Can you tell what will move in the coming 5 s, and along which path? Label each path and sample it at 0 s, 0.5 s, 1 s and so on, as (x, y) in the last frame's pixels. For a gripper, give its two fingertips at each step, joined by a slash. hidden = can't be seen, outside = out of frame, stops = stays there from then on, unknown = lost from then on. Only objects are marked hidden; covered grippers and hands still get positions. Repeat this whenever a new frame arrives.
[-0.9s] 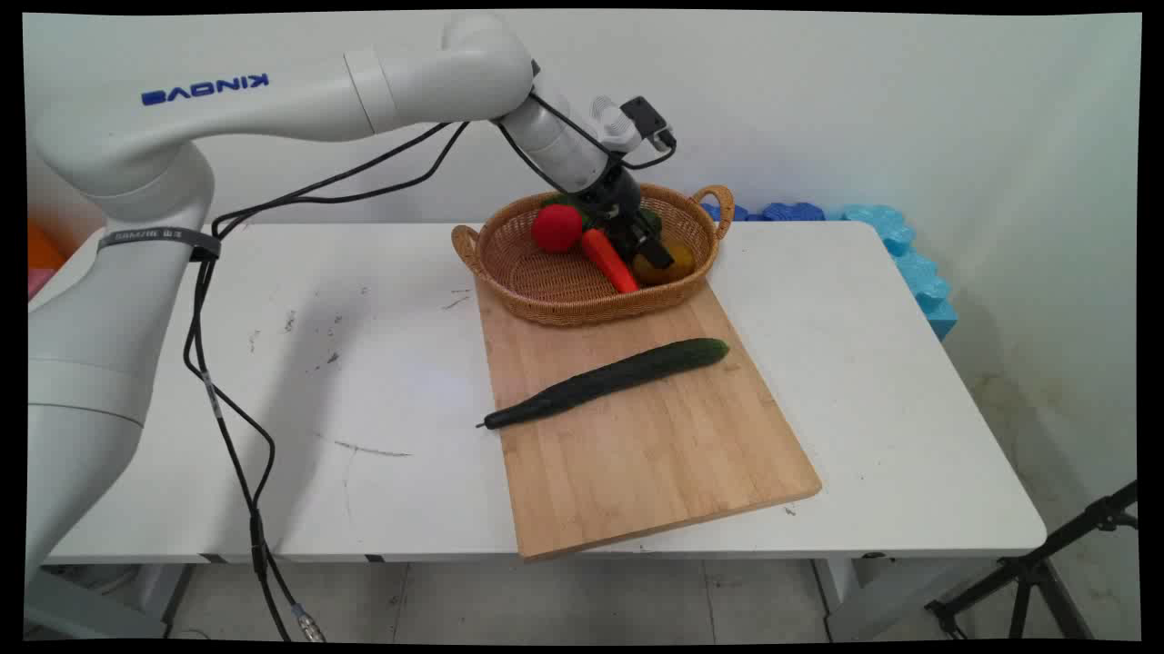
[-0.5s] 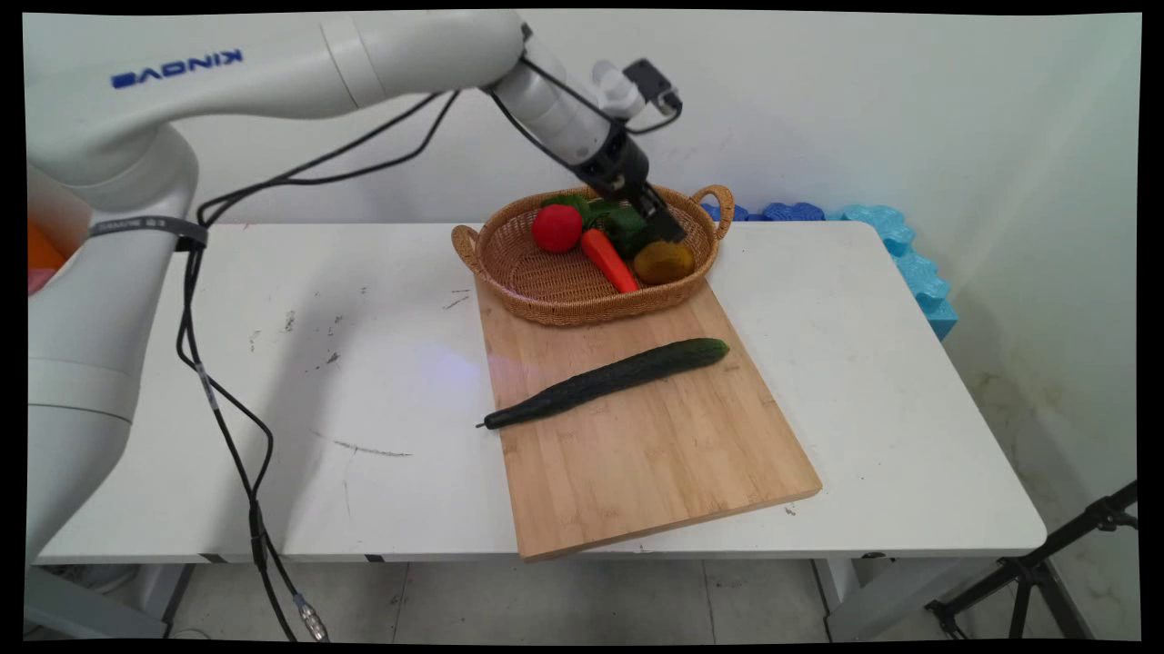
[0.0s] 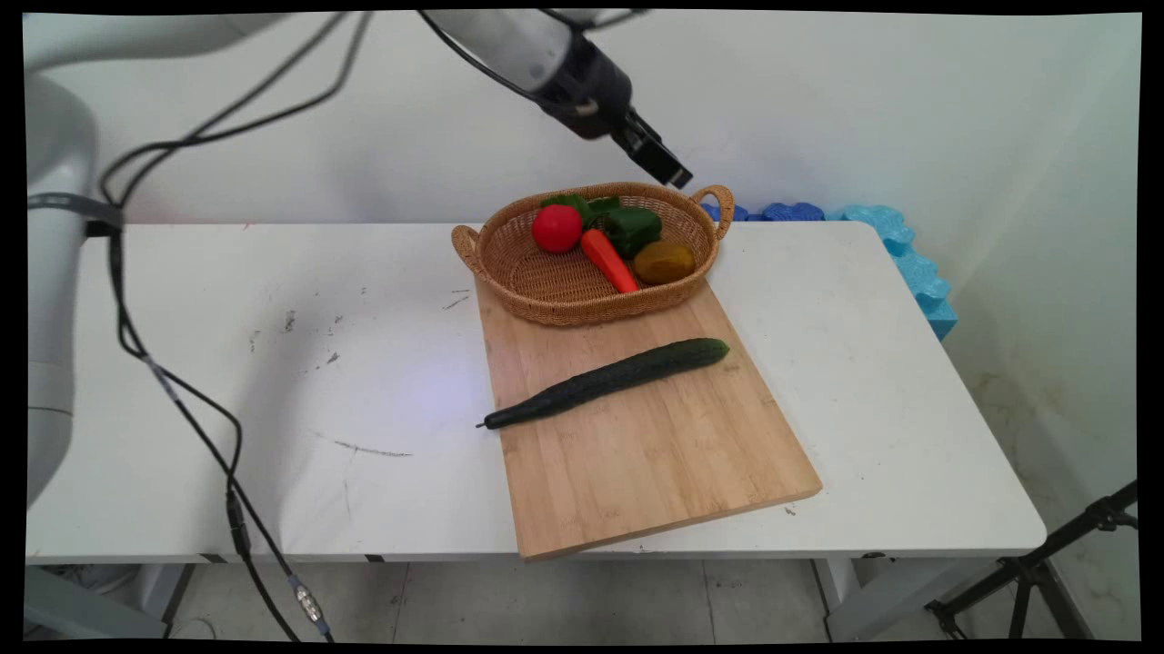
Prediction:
black two-finger gripper: (680, 184)/(687, 174) (609, 165)/(590, 111) (533, 195)/(525, 133) (458, 228)/(462, 160) (382, 262)/(398, 187) (381, 268)/(397, 194) (422, 280)/(426, 213) (507, 322)/(492, 261) (580, 356)/(557, 300) (597, 385)/(577, 331) (607, 400)/(589, 350)

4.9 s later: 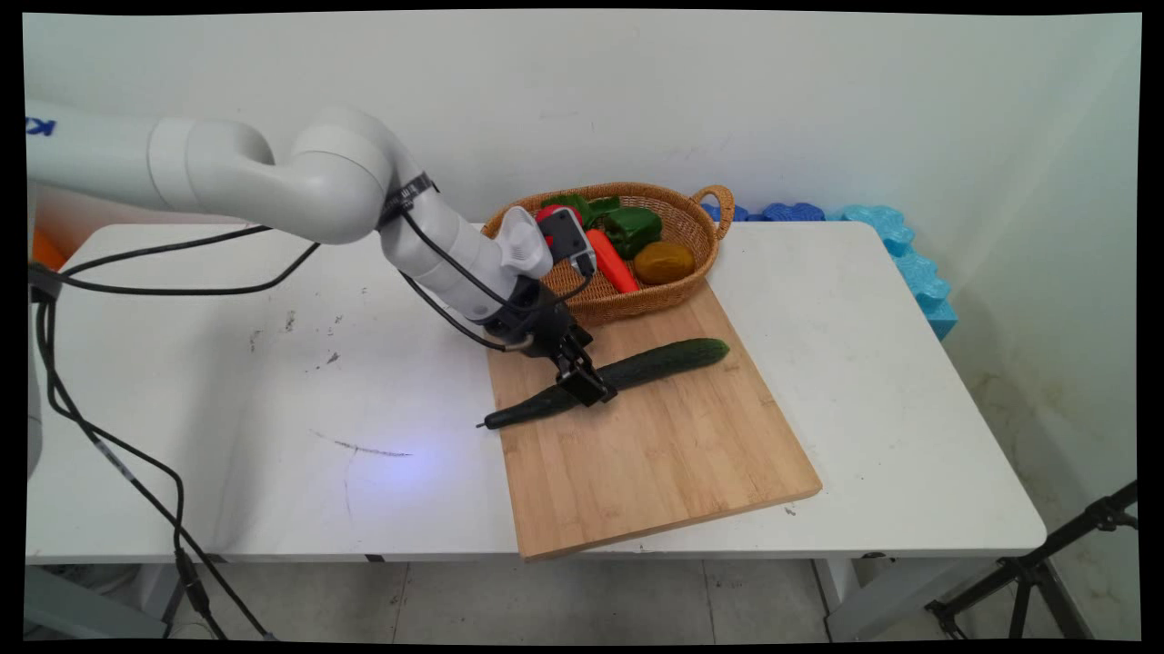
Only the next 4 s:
long green cucumber: (609, 378) (609, 378) (612, 368) (615, 357) (577, 299) (537, 241) (520, 240) stops
black two-finger gripper: (606, 398)/(587, 347) (611, 405)/(594, 359) (609, 387)/(598, 354) (608, 368)/(602, 347) (573, 306)/(566, 289) (537, 245)/(528, 230) (521, 244)/(514, 229) (523, 259)/(514, 235) (527, 269)/(515, 236)

